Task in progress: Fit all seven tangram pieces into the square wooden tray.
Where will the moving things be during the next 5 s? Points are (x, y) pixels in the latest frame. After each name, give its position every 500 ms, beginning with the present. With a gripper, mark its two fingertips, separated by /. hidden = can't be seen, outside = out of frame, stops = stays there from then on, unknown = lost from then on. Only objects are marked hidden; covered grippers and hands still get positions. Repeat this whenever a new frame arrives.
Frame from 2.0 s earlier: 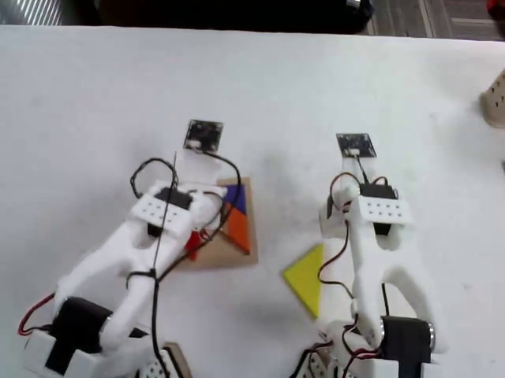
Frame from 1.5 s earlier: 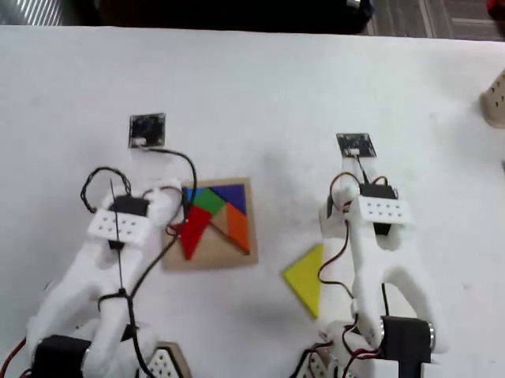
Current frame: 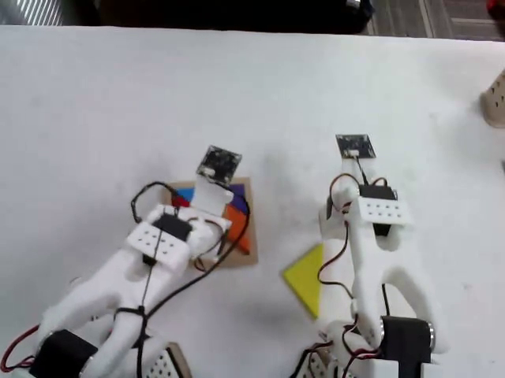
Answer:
left gripper: (192, 239)/(202, 243) (186, 239)/(196, 242) (183, 231)/(193, 234) (167, 224)/(178, 226) (134, 223)/(145, 224) (127, 217)/(138, 217) stops
right gripper: (345, 237)/(356, 236) (345, 237)/(356, 236) (345, 237)/(356, 236) (345, 237)/(356, 236) (335, 238)/(346, 236) (307, 259)/(318, 256) (301, 270)/(312, 265) (303, 284)/(310, 276) (300, 286)/(305, 277) (327, 264)/(334, 257) (342, 262)/(351, 256)

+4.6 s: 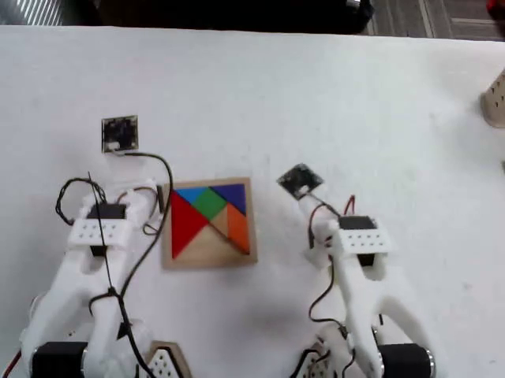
large yellow triangle: hidden hidden hidden hidden (391, 247) hidden hidden (396, 245) hidden (402, 247) hidden
right gripper: (334, 259)/(342, 252) (344, 263)/(354, 257) (355, 265)/(365, 261) (365, 261)/(376, 258) (381, 256)/(391, 255) (383, 249)/(394, 250) (381, 244)/(393, 246) (382, 243)/(394, 244) (383, 248)/(396, 247) (383, 249)/(395, 249) (385, 249)/(398, 252)

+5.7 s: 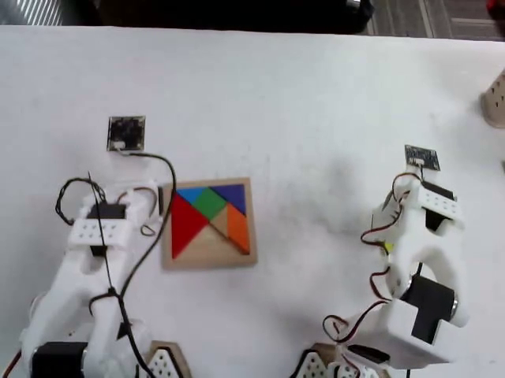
large yellow triangle: (404, 248) (398, 243) (396, 236) (399, 219) (405, 220) (406, 220) (406, 220) (409, 218) (411, 216) (412, 218) (407, 232)
right gripper: (391, 254)/(405, 257) (389, 237)/(405, 241) (379, 219)/(399, 228) (379, 201)/(406, 213) (382, 205)/(413, 219) (384, 209)/(413, 220) (387, 213)/(413, 221) (402, 214)/(422, 213) (418, 214)/(431, 204) (429, 218)/(438, 201) (427, 239)/(437, 223)

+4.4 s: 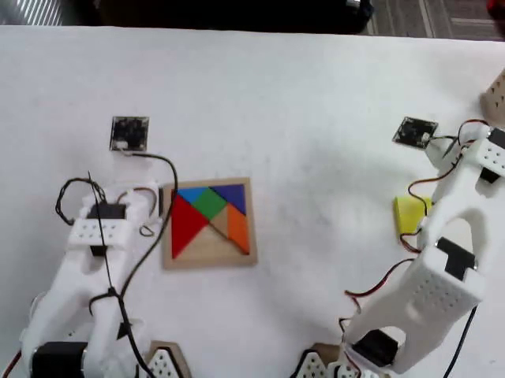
large yellow triangle: (413, 215) (408, 229) (402, 244) (398, 247) (398, 247) (397, 248) (394, 253) stops
right gripper: (430, 214)/(439, 197) (427, 235)/(437, 218) (424, 255)/(436, 240) (430, 260)/(441, 243) (404, 256)/(421, 241) (402, 259)/(414, 238) (398, 264)/(409, 243) (396, 268)/(406, 247) (396, 267)/(406, 246) (395, 265)/(407, 244) (395, 259)/(409, 242)

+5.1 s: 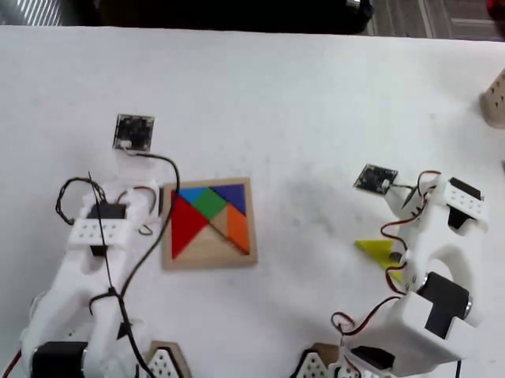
large yellow triangle: (391, 255) (387, 273) (380, 284) (367, 255) (324, 235) (279, 233) (243, 238) (215, 241) stops
left gripper: (128, 215)/(139, 217) (128, 215)/(139, 217) (128, 215)/(139, 217) (128, 215)/(139, 217) (128, 215)/(139, 217) (109, 217)/(120, 216) (78, 220)/(88, 215) (54, 222)/(62, 215) (54, 222)/(62, 215) (55, 221)/(63, 214) (90, 216)/(99, 211)
right gripper: (395, 258)/(410, 242) (397, 266)/(408, 252) (391, 275)/(402, 263) (373, 249)/(384, 245) (326, 230)/(335, 231) (278, 231)/(285, 231) (242, 240)/(247, 235) (213, 248)/(216, 237) (212, 246)/(215, 231) (226, 223)/(232, 208) (289, 216)/(300, 206)

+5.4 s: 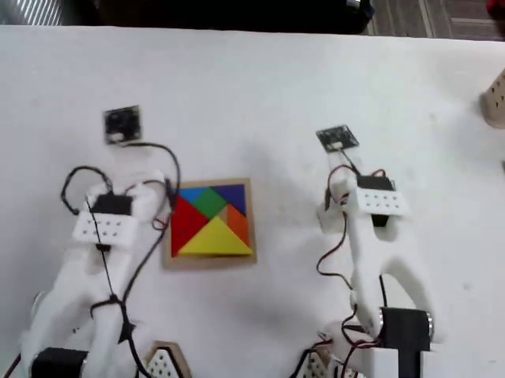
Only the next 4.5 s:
left gripper: (133, 210)/(144, 209) (218, 234)/(227, 239) (223, 245)/(232, 251) (204, 238)/(214, 243) (163, 220)/(174, 222) (124, 238)/(135, 239) (105, 258)/(116, 257) (105, 267)/(116, 266) stops
right gripper: (335, 235)/(350, 230) (363, 247)/(376, 246) (363, 246)/(376, 245) (362, 246)/(375, 245) (360, 246)/(373, 245) (351, 260)/(364, 256) (339, 273)/(349, 268) (336, 278)/(346, 272) stops

